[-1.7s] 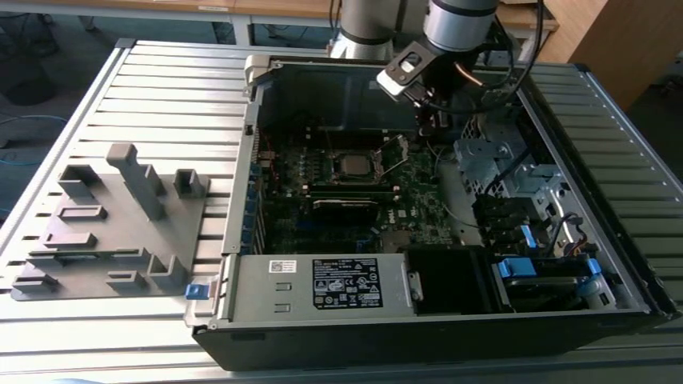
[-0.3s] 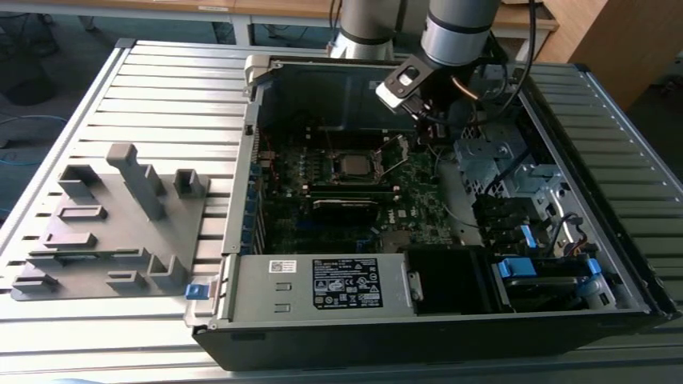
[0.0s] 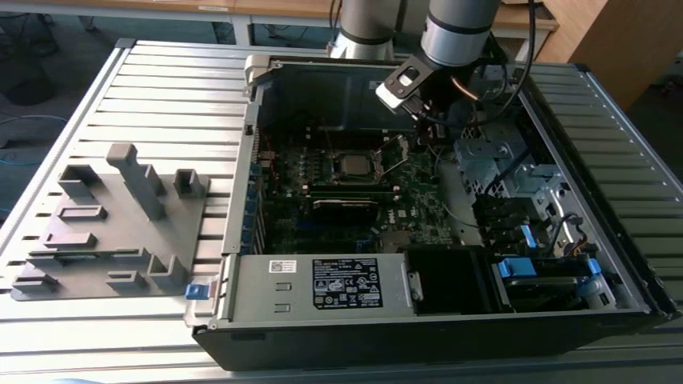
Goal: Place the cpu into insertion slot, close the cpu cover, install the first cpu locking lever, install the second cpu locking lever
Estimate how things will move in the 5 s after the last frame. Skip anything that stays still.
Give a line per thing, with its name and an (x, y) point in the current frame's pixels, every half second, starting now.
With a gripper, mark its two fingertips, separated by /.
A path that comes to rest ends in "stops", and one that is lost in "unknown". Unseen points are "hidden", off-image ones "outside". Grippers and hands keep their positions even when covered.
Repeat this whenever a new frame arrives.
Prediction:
metal CPU socket cover: (392, 156) (392, 156) (392, 156) (392, 156) (392, 156) (390, 155) (386, 154) (383, 152) (379, 151) stops
gripper: (420, 150)/(420, 150) (419, 150)/(419, 150) (419, 151)/(419, 151) (418, 151)/(418, 151) (418, 151)/(418, 151) (415, 151)/(415, 151) (407, 151)/(407, 151) (398, 151)/(398, 151) (388, 152)/(388, 151) stops

